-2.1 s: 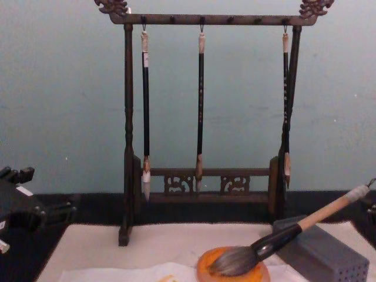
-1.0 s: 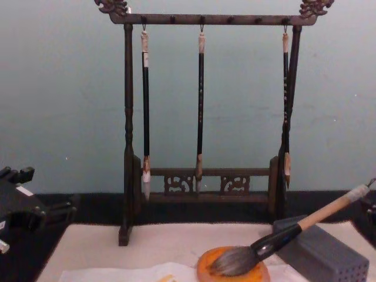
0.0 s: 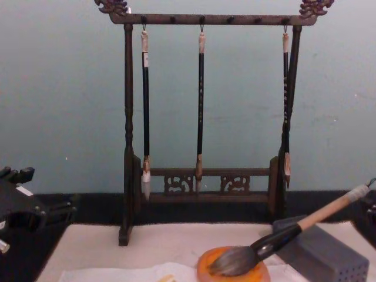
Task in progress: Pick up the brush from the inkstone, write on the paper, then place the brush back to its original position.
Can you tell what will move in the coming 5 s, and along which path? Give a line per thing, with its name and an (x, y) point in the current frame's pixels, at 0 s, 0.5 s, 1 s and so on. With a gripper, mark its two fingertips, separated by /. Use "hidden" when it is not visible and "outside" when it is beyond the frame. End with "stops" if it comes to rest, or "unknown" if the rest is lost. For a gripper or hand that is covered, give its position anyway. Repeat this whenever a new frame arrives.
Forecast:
robot's right gripper: (364, 199)/outside (364, 199)/outside (356, 194)/outside (352, 193)/outside (343, 181)/(364, 216) (328, 186)/(347, 221) (324, 182)/(343, 218) (324, 182)/(343, 217) (325, 185)/(341, 213) (331, 194)/(337, 206) (333, 197)/(336, 204)

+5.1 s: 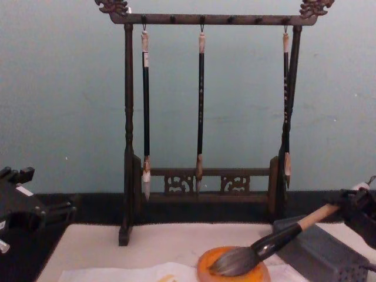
large calligraphy brush with wooden handle: (287, 232) (283, 212) (279, 192) (273, 176) (271, 173) (279, 171) (285, 175) (266, 184) (234, 189) (224, 197) (226, 209)
robot's right gripper: (333, 197)/(336, 204) (329, 184)/(333, 191) (320, 145)/(324, 150) (297, 121)/(303, 124) (280, 111)/(287, 111) (288, 105)/(295, 104) (297, 111)/(304, 109) (271, 123)/(279, 120) (235, 127)/(243, 124) (223, 135)/(232, 130) (223, 149)/(231, 144)

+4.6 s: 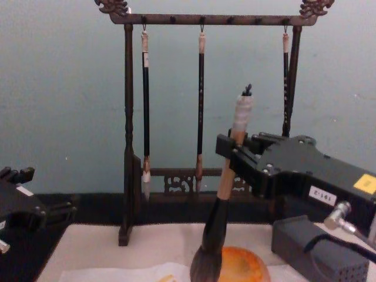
large calligraphy brush with wooden handle: (223, 199) (226, 211) (239, 216) (256, 217) (266, 219) (274, 218) (272, 211) (257, 187) (252, 178) (266, 185) (275, 194)
round orange inkstone dish: (233, 270) (233, 270) (235, 270) (241, 269) (243, 268) stops
robot's right gripper: (222, 137)/(231, 133) (225, 153)/(233, 148) (241, 159)/(249, 153) (261, 158)/(269, 153) (273, 161)/(281, 156) (283, 161)/(291, 156) (280, 156)/(288, 150) (263, 127)/(271, 122) (268, 115)/(274, 115) (294, 128)/(299, 131) (305, 144)/(310, 148)

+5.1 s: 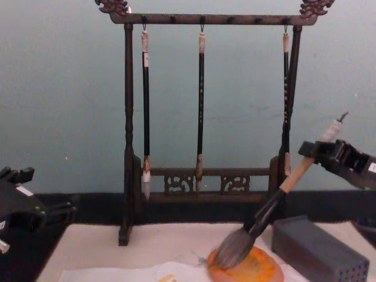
large calligraphy brush with wooden handle: (277, 196) (280, 200) (283, 204) (287, 207) (290, 212) (295, 215) (297, 216) (294, 218) (291, 220) stops
robot's right gripper: (308, 147)/(313, 151) (310, 157)/(315, 161) (315, 159)/(320, 164) (321, 160)/(326, 165) (326, 169)/(331, 175) (333, 176)/(337, 182) (334, 176)/(338, 181) (334, 176)/(338, 182) (327, 168)/(342, 188) (324, 163)/(346, 193) (331, 163)/(352, 193)

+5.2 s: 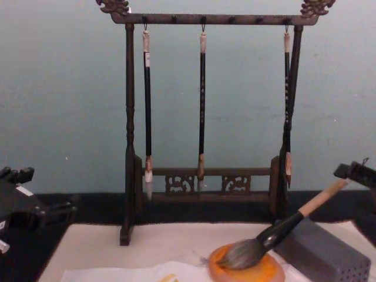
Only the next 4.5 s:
robot's right gripper: (342, 170)/(364, 199) (340, 180)/outside (326, 197)/(373, 186) stops

